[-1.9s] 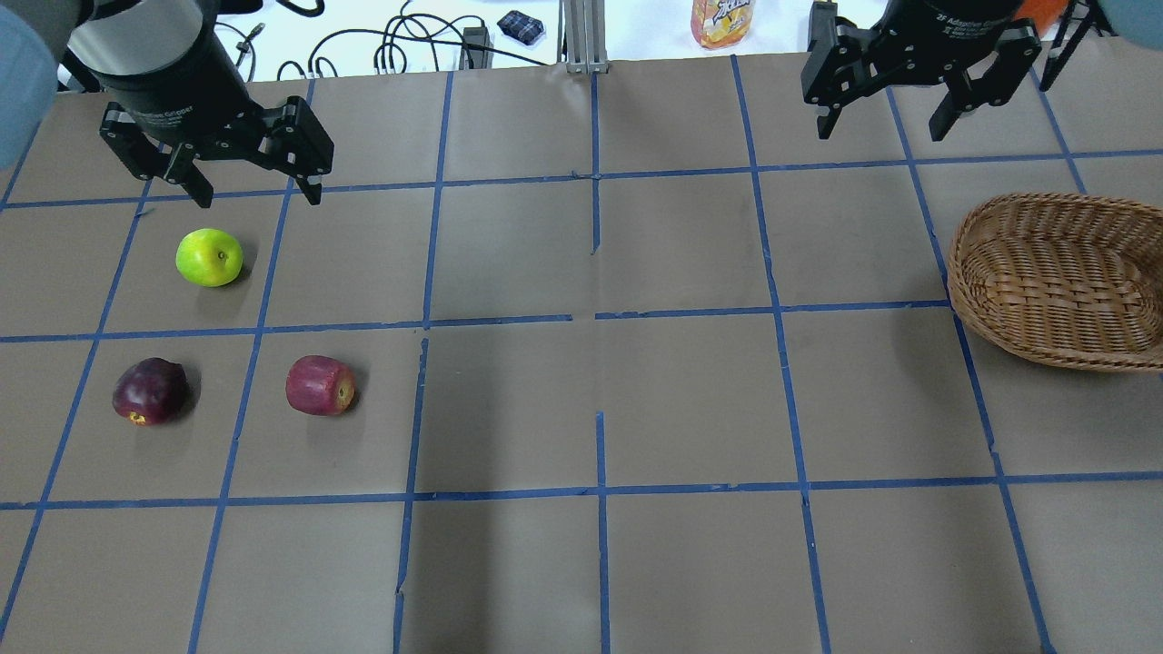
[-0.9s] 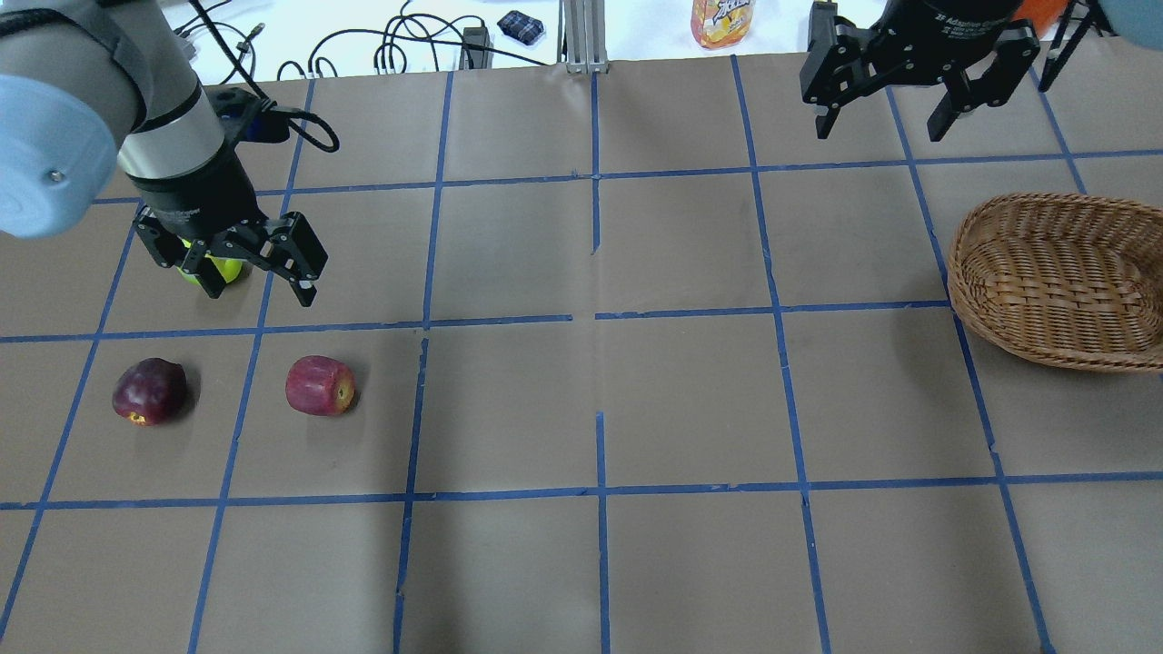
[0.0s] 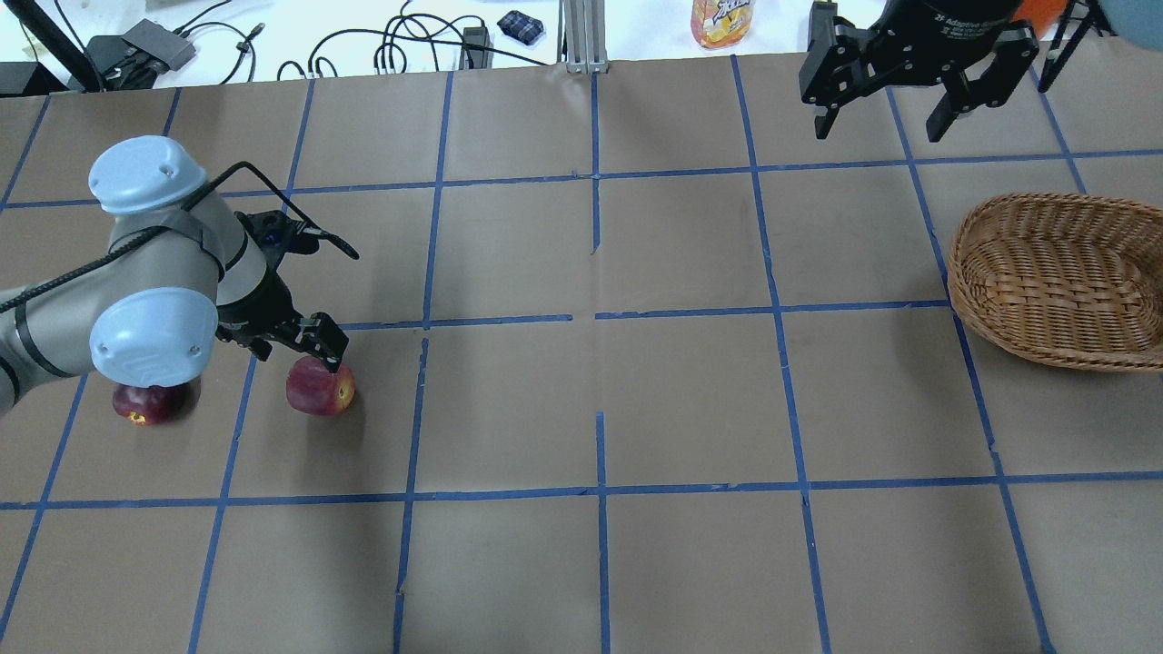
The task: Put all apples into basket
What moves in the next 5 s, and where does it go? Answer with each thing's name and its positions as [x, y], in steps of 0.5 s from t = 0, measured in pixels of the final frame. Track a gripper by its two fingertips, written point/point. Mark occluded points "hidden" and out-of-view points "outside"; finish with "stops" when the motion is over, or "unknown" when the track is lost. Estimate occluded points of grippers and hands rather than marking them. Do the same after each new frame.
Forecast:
red apple: [320, 385] [320, 387] [354, 362] [392, 335] [462, 313] [533, 291] [598, 271] stops
robot's left gripper: [273, 367]/[336, 377] [284, 385]/[346, 395] [303, 361]/[347, 365] [444, 308]/[487, 295] [551, 291]/[593, 274] [559, 285]/[618, 262] [441, 251]/[507, 232] [194, 297]/[268, 297] [74, 370]/[145, 365] [98, 386]/[162, 383] [116, 396]/[176, 393]
robot's right gripper: [823, 132]/[925, 136] [823, 133]/[925, 137] [822, 134]/[925, 138] [822, 135]/[924, 139] [822, 138]/[924, 141] [822, 139]/[924, 142] [796, 145]/[893, 148] [636, 209]/[713, 207] [585, 268]/[653, 265] [572, 272]/[636, 270] [569, 271]/[626, 269]

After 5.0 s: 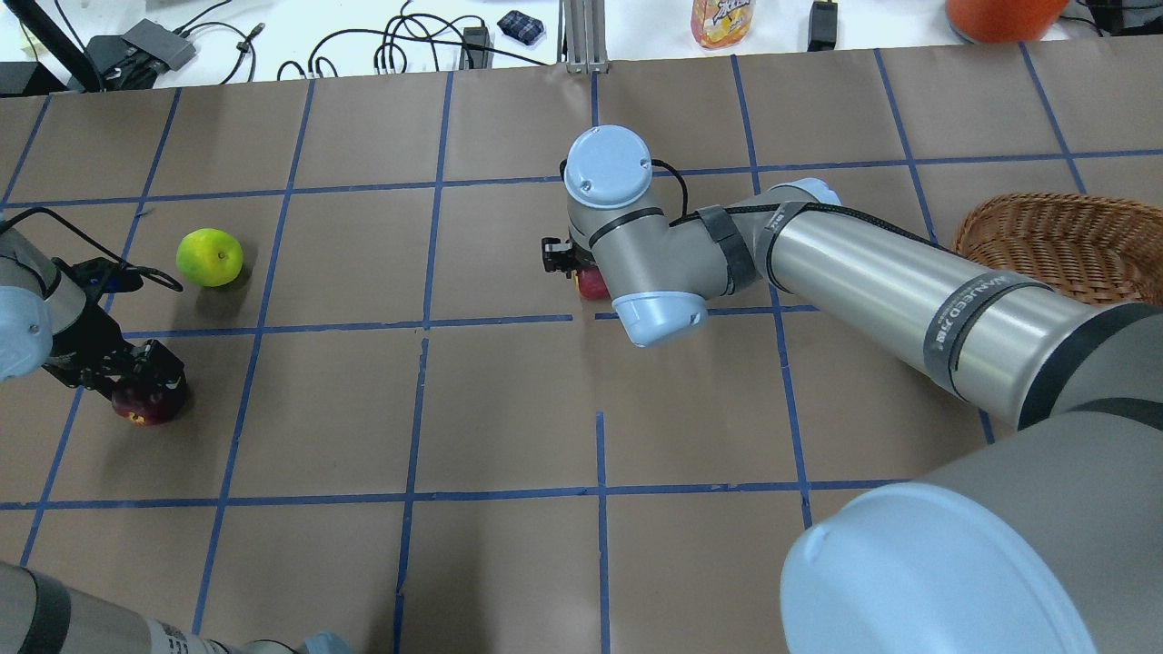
red apple: [598, 271] [599, 258] [742, 216] [897, 176] [1061, 215] [1131, 249] [1137, 255] stops
dark purple-red apple: [151, 391] [150, 381] [310, 345] [480, 308] [569, 285] [599, 276] stops
robot's left gripper: [115, 395]/[176, 393] [123, 384]/[177, 382] [244, 338]/[300, 331] [442, 315]/[496, 302] [546, 283]/[598, 266] [562, 275]/[622, 253] [413, 200]/[477, 178] [186, 224]/[250, 219] [135, 235]/[185, 243] [156, 248]/[200, 254] [173, 255]/[215, 260]
robot's right gripper: [569, 271]/[627, 269] [577, 253]/[622, 252] [688, 192]/[738, 196] [865, 171]/[917, 172] [1043, 214]/[1092, 207] [1120, 251]/outside [1128, 255]/outside [1115, 239]/outside [974, 189]/[1045, 181] [746, 205]/[818, 212] [615, 234]/[682, 247]

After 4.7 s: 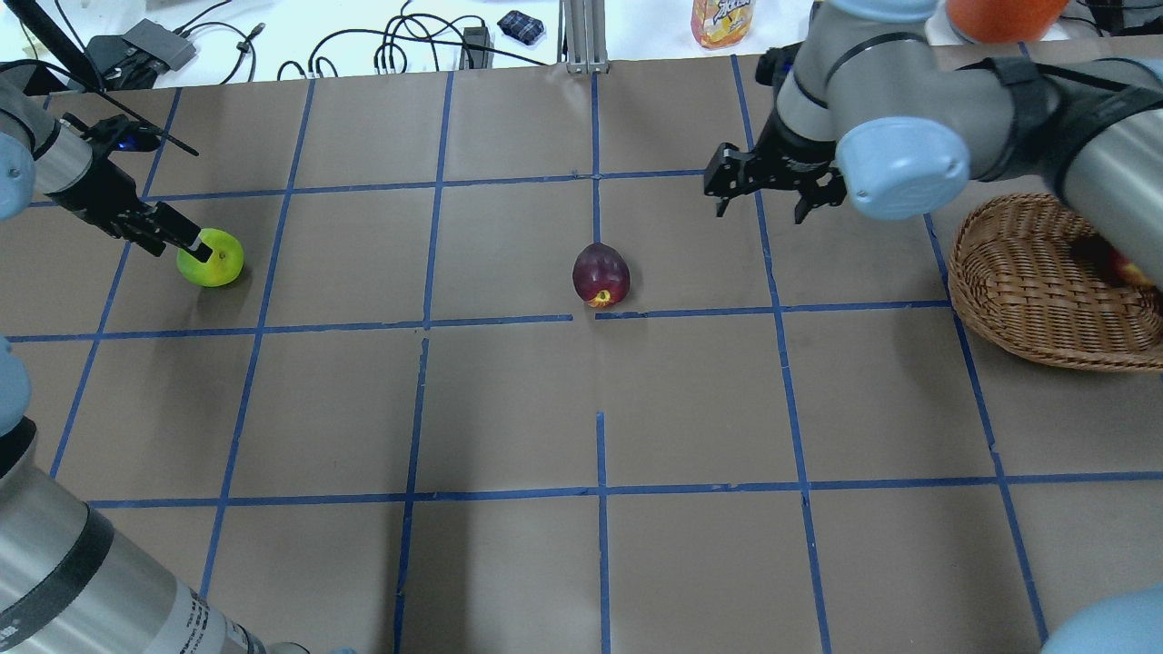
dark purple-red apple: [600, 276] [600, 276] [603, 279] [603, 280] [605, 271] [696, 232] [887, 197] [1047, 221] [1136, 271] [1147, 303] [1152, 316]
green apple: [209, 258] [209, 258] [206, 250] [278, 215] [436, 207] [511, 244] [540, 268] [565, 277] stops
robot's left gripper: [167, 253]/[209, 258] [176, 257]/[218, 261] [182, 258]/[217, 258] [240, 225]/[279, 210] [404, 220]/[449, 199] [485, 257]/[531, 237] [517, 282]/[562, 262] [548, 292]/[595, 277] [492, 232]/[556, 216] [346, 195]/[423, 188] [245, 220]/[338, 216]
robot's right gripper: [676, 222]/[747, 232] [590, 240]/[655, 254] [578, 262]/[639, 274] [575, 275]/[635, 287] [578, 268]/[632, 278] [660, 227]/[718, 235] [851, 197]/[913, 198] [1023, 224]/[1082, 216] [1078, 257]/[1136, 242] [1046, 251]/[1111, 238] [875, 230]/[947, 228]

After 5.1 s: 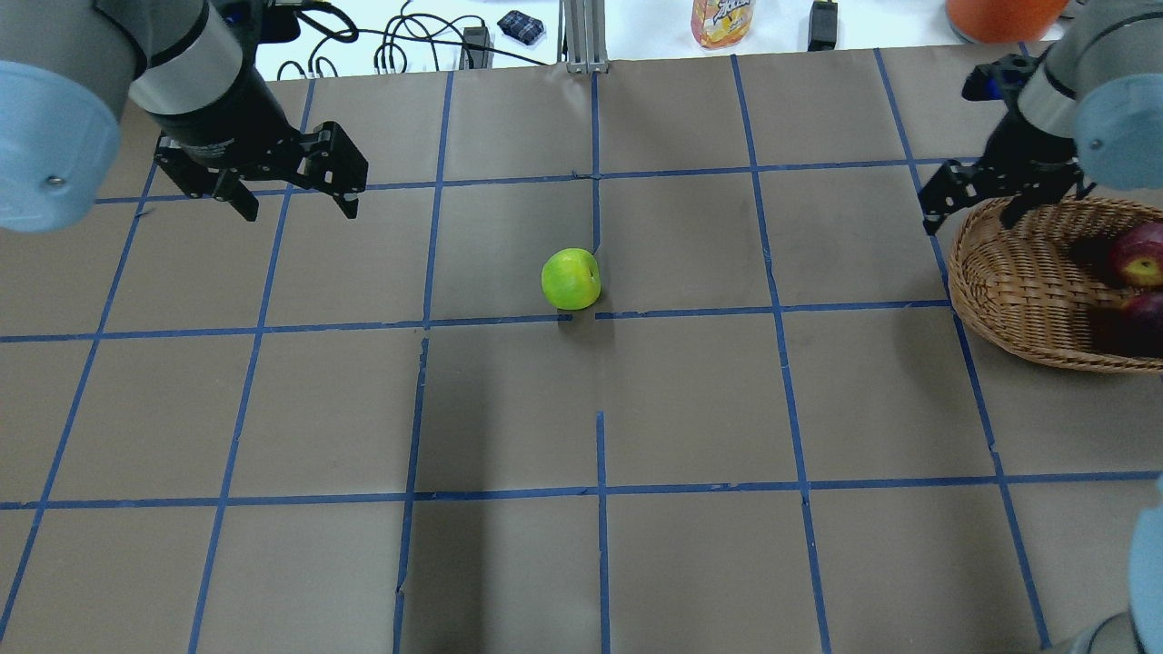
green apple: [571, 280] [571, 280] [571, 280] [571, 280] [571, 280] [579, 275] [642, 246] [801, 237] [961, 228] [1085, 264] [1092, 279]
robot's right gripper: [831, 230]/[904, 230] [675, 215]/[745, 232] [562, 224]/[628, 242] [535, 254]/[598, 269] [534, 268]/[595, 280] [549, 271]/[597, 278] [653, 223]/[707, 228] [846, 214]/[902, 213] [1028, 247]/[1080, 237] [1056, 260]/[1112, 244] [1100, 228]/outside

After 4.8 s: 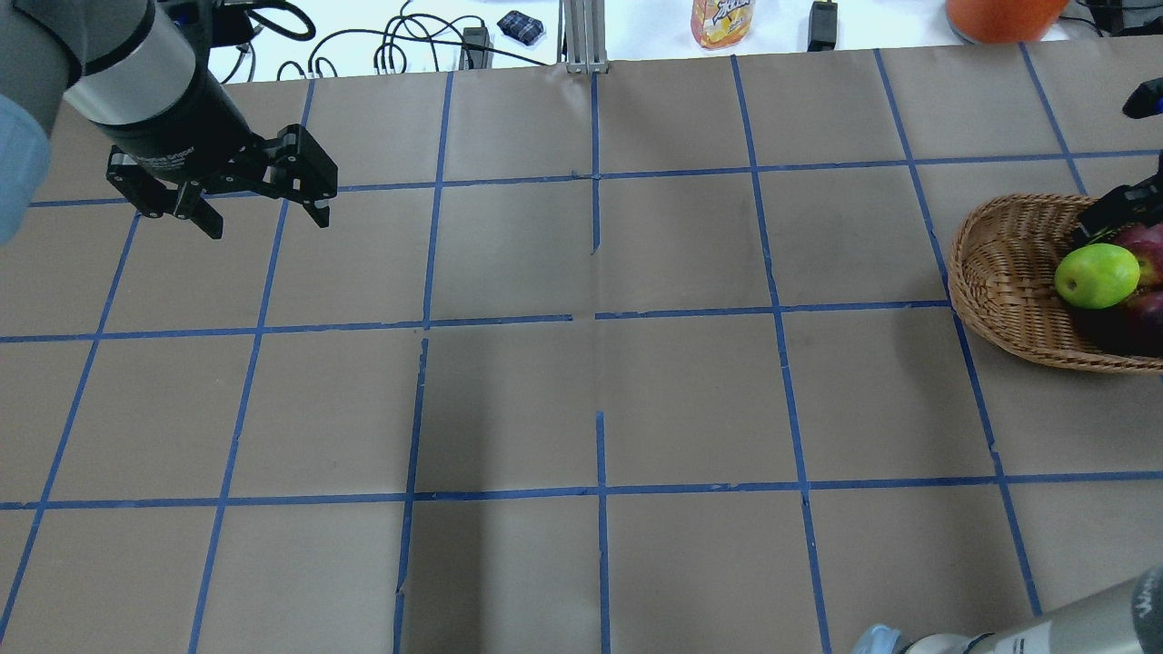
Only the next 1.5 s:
green apple: [1096, 276] [1082, 285] [1081, 260] [1081, 258]
robot's right gripper: [1077, 242]/[1139, 225] [1100, 206]/outside [937, 202]/[1040, 207] [834, 190]/[937, 194]

